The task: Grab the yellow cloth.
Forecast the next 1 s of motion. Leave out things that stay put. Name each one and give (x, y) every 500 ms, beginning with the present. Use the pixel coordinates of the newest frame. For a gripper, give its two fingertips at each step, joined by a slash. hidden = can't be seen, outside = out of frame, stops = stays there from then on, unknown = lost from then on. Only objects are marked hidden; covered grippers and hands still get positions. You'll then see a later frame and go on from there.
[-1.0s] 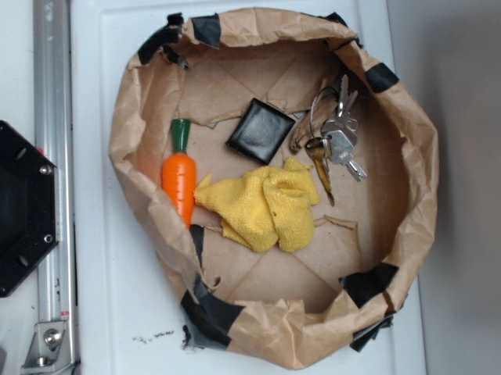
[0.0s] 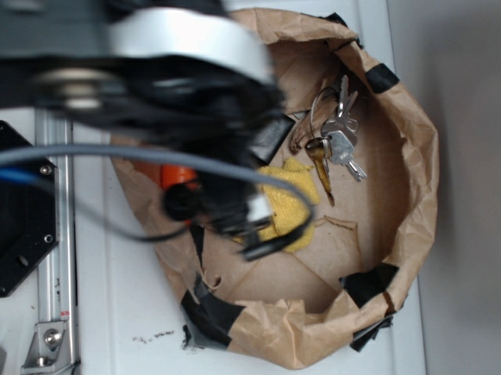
yellow cloth: (263, 206) (262, 218) (258, 228)
gripper: (235, 215)/(223, 152) (274, 229)/(269, 185) (279, 228)/(276, 208)

